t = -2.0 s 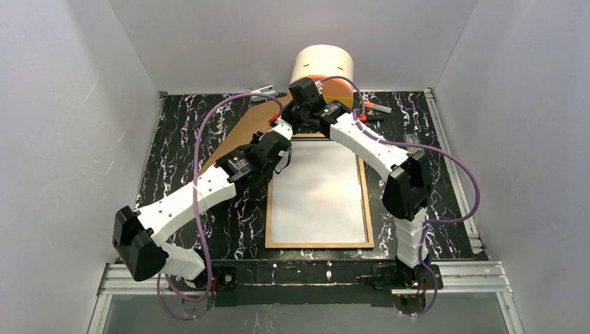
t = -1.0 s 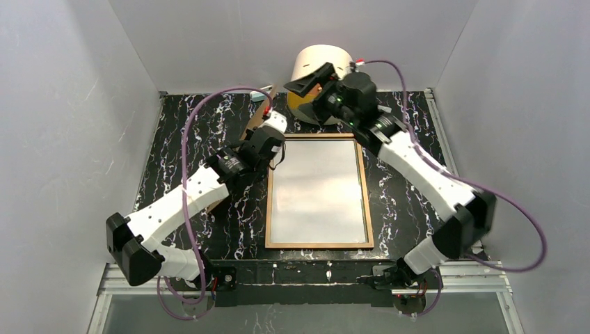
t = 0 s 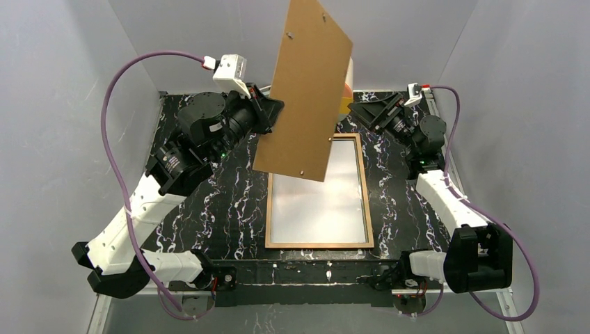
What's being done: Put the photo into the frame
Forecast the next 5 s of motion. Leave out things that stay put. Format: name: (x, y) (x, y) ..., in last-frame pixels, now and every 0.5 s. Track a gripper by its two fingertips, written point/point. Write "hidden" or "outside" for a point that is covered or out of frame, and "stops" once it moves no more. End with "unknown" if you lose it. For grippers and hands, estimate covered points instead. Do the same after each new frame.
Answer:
brown backing board: (305, 93) (332, 90) (336, 94) (332, 96) (327, 107) (319, 135) (321, 159) (322, 175) (322, 179) (322, 183) (320, 186)
robot's left gripper: (283, 101)/(283, 101) (304, 91)/(304, 91) (305, 92)/(305, 92) (300, 97)/(300, 97) (277, 121)/(288, 118) (248, 140)/(274, 132) (245, 163)/(272, 155) (251, 173)/(268, 165) (261, 181)/(269, 178) (266, 183)/(269, 182) (268, 182)/(270, 181)
robot's right gripper: (350, 103)/(353, 111) (364, 109)/(359, 113) (375, 109)/(373, 111) (377, 108)/(372, 111) (375, 114)/(375, 114) (362, 140)/(362, 140) (358, 154)/(358, 154) (358, 165)/(358, 165) (356, 168)/(357, 168) (355, 172)/(355, 172) (353, 177)/(353, 177)

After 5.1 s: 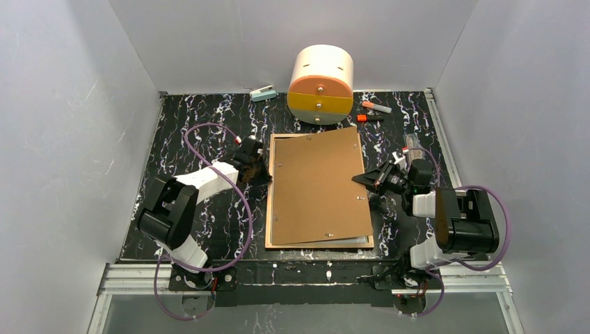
robot's right gripper: (353, 178)/(353, 178) (353, 178)/(353, 178) (353, 175)/(353, 175) (351, 179)/(352, 181) (348, 172)/(356, 183) (345, 179)/(356, 190) (339, 180)/(356, 190) (340, 183)/(362, 188) (349, 180)/(368, 184) (349, 191)/(369, 195) (353, 202)/(371, 205)

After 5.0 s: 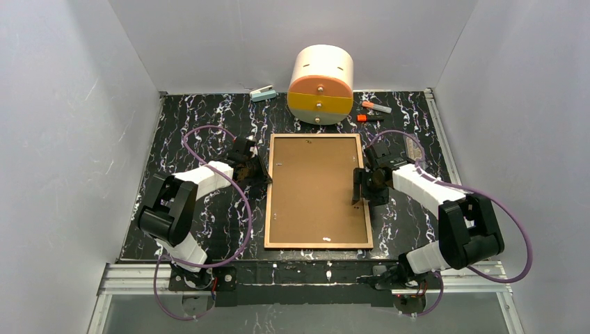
robot's left gripper: (268, 182)/(270, 181) (268, 182)/(270, 181) (268, 182)/(270, 181) (268, 182)/(270, 181) (267, 182)/(269, 181) (267, 182)/(269, 181) (267, 181)/(269, 181) (267, 181)/(269, 180) (258, 188)/(265, 186) (251, 205)/(260, 201) (259, 214)/(263, 212)
robot's right gripper: (353, 202)/(371, 205) (354, 208)/(369, 209) (356, 208)/(369, 210) (354, 205)/(369, 208) (357, 205)/(367, 207) (356, 203)/(369, 207) (361, 204)/(367, 205) (356, 198)/(368, 202) (351, 190)/(364, 194) (309, 199)/(316, 200) (279, 222)/(281, 223)

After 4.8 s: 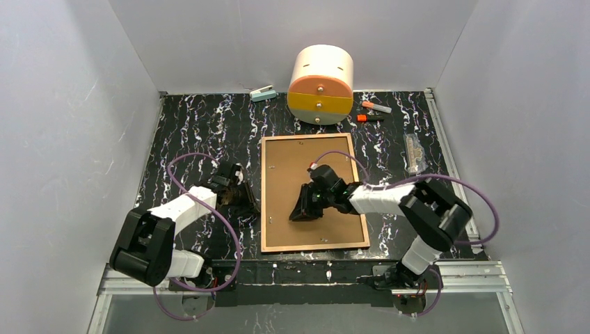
robot's left gripper: (257, 213)/(260, 211) (261, 213)/(264, 212) (258, 210)/(262, 208) (265, 210)/(266, 210) (265, 210)/(266, 209) (258, 193)/(268, 189) (260, 190)/(267, 187) stops
robot's right gripper: (290, 217)/(293, 218) (272, 224)/(275, 224) (273, 219)/(279, 220) (268, 220)/(273, 221) (268, 219)/(274, 220) (283, 183)/(292, 185) (275, 169)/(283, 171) (270, 169)/(277, 172) (266, 163)/(274, 166) (263, 162)/(270, 164) (262, 164)/(269, 165)

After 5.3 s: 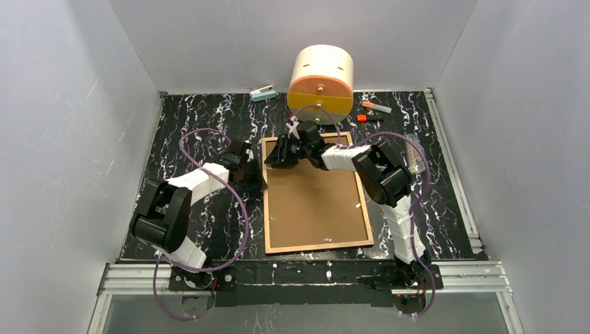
robot's right gripper: (265, 161)/(272, 163) (289, 135)/(300, 137) (291, 145)/(300, 146) (294, 141)/(303, 142) (294, 139)/(302, 139) (290, 140)/(299, 139) (293, 142)/(305, 141) (335, 142)/(355, 144) (348, 159)/(367, 161) (345, 153)/(360, 155) (348, 152)/(356, 154)

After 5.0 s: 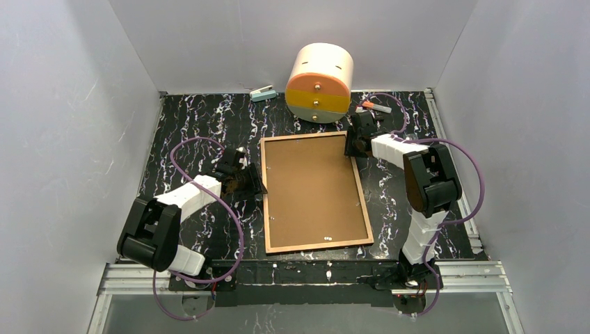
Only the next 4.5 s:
robot's left gripper: (257, 196)/(267, 192) (257, 196)/(266, 192) (253, 195)/(267, 190) (252, 210)/(267, 203) (262, 224)/(271, 220) (266, 224)/(269, 222) (266, 224)/(269, 222) (266, 224)/(268, 222) (263, 224)/(268, 222) (258, 219)/(270, 213)
robot's right gripper: (348, 152)/(356, 154) (350, 153)/(355, 153) (348, 142)/(364, 146) (342, 174)/(356, 178) (324, 224)/(334, 223) (320, 236)/(325, 235) (320, 239)/(325, 238) (323, 241)/(329, 240) (320, 224)/(329, 223) (340, 196)/(357, 198)

